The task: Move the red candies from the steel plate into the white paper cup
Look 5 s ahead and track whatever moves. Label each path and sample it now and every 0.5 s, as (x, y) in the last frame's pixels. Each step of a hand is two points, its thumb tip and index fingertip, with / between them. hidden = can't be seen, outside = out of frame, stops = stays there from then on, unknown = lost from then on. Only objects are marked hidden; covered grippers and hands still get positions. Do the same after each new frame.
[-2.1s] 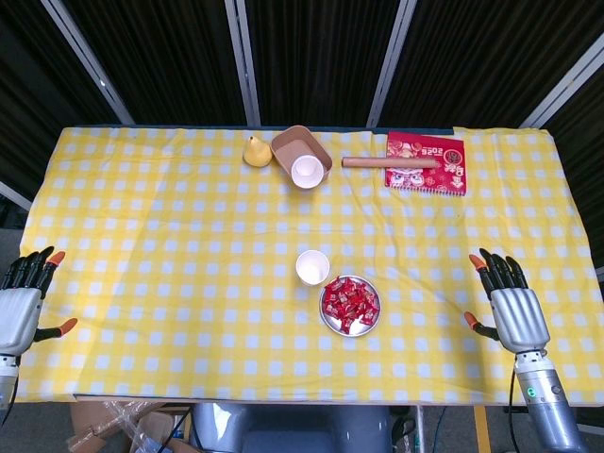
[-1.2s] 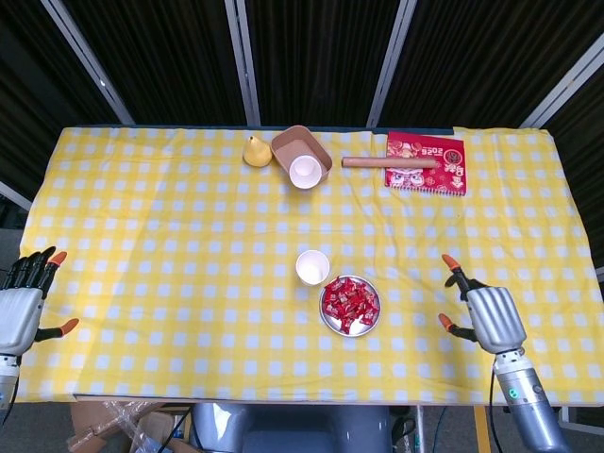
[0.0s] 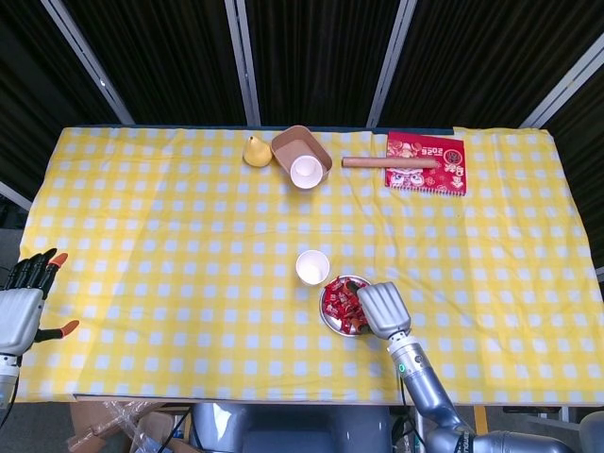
red wrapped candy: (347, 306) (347, 306) (345, 306) (335, 296) (313, 280) (305, 277) (309, 278) stops
left hand: (78, 322)/(67, 254) (78, 321)/(66, 254) (78, 321)/(66, 254) (78, 321)/(67, 254) (79, 317)/(66, 250) (80, 313)/(68, 246) stops
right hand: (354, 321)/(347, 287) (351, 315)/(346, 293) (347, 311)/(344, 299) (337, 301)/(335, 291) (315, 285)/(314, 274) (304, 280)/(300, 264) (308, 284)/(299, 258) (333, 306)/(322, 272) (354, 313)/(347, 285) (360, 310)/(354, 292) (360, 310)/(357, 296)

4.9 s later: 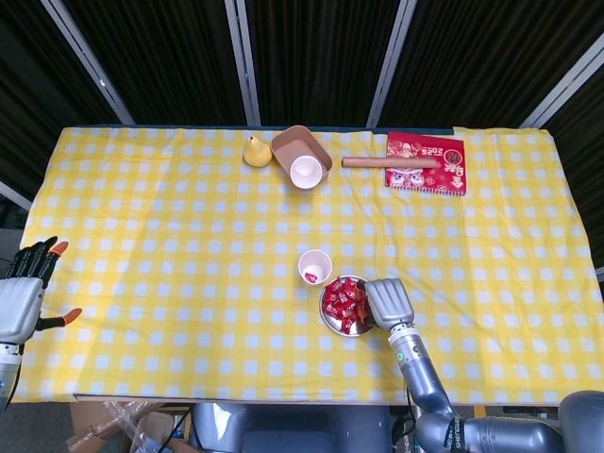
red wrapped candy: (361, 305) (361, 304) (353, 292) (324, 267) (313, 264) (317, 273) stops
right hand: (361, 310)/(358, 295) (359, 308)/(357, 300) (349, 294)/(348, 289) (321, 269)/(320, 264) (309, 265)/(307, 259) (315, 273)/(310, 261) (341, 304)/(336, 281) (359, 318)/(354, 294) (367, 321)/(361, 298) (371, 320)/(368, 300) (369, 318)/(366, 303)

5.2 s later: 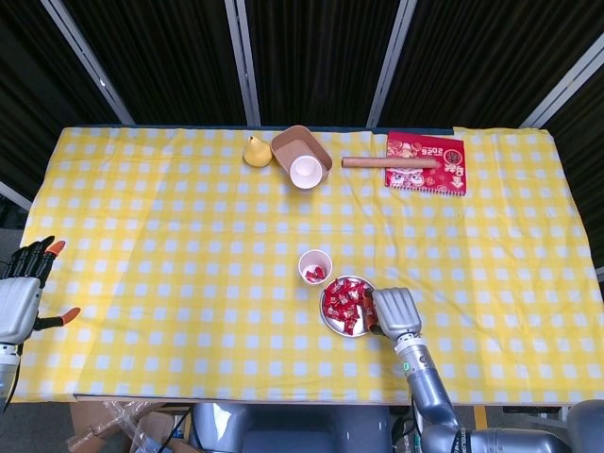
red wrapped candy: (369, 310) (349, 295) (322, 278) (312, 272) stops
right hand: (368, 317)/(365, 304) (348, 302)/(345, 288) (320, 284)/(318, 272) (311, 277)/(307, 260) (323, 289)/(318, 266) (343, 314)/(338, 285) (351, 330)/(346, 302) (353, 336)/(347, 308) (351, 333)/(346, 304) (351, 329)/(347, 302) (353, 326)/(350, 301)

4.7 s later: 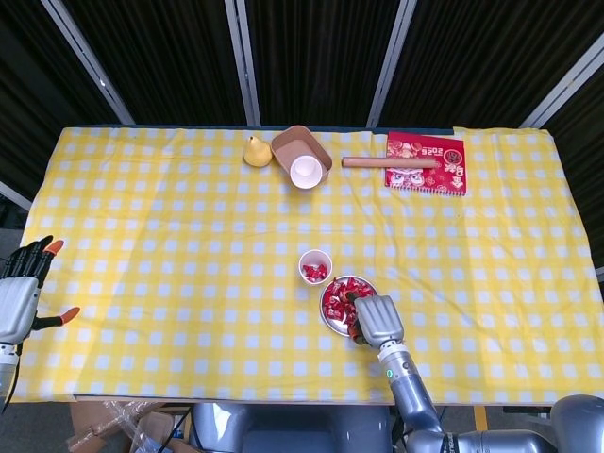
red wrapped candy: (351, 319) (355, 317) (356, 313) (358, 312) (357, 311) (354, 310) (346, 290) (324, 275) (316, 272) stops
right hand: (351, 327)/(347, 301) (354, 325)/(351, 301) (355, 321)/(352, 297) (358, 321)/(356, 297) (358, 318)/(355, 302) (354, 315)/(352, 303) (345, 297)/(343, 284) (324, 281)/(321, 268) (316, 279)/(312, 265) (315, 278)/(308, 262) (313, 282)/(305, 262)

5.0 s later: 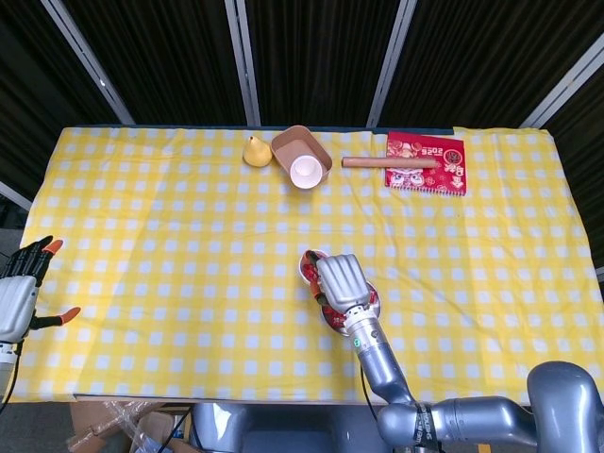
red wrapped candy: (340, 320) (340, 320) (340, 320) (340, 320) (340, 319) (339, 320) (339, 318) (339, 310) (338, 289) (322, 272) (317, 265)
right hand: (313, 282)/(305, 262) (340, 313)/(333, 285) (349, 326)/(343, 298) (345, 329)/(340, 302) (342, 326)/(337, 302) (342, 328)/(336, 306) (340, 326)/(336, 307) (340, 317)/(336, 301) (341, 299)/(338, 282) (324, 282)/(320, 264) (318, 276)/(315, 257)

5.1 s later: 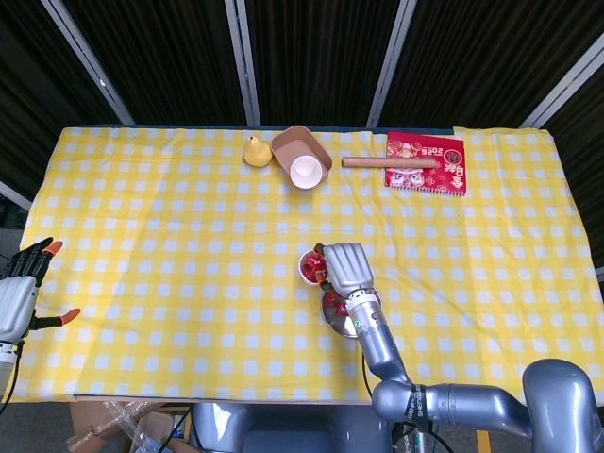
right hand: (318, 275)/(315, 257) (320, 274)/(317, 255) (323, 274)/(320, 255) (324, 274)/(319, 256) (328, 278)/(323, 258) (347, 301)/(340, 275) (359, 315)/(355, 287) (362, 316)/(358, 292) (358, 317)/(355, 294) (353, 317)/(349, 296) (351, 317)/(347, 301)

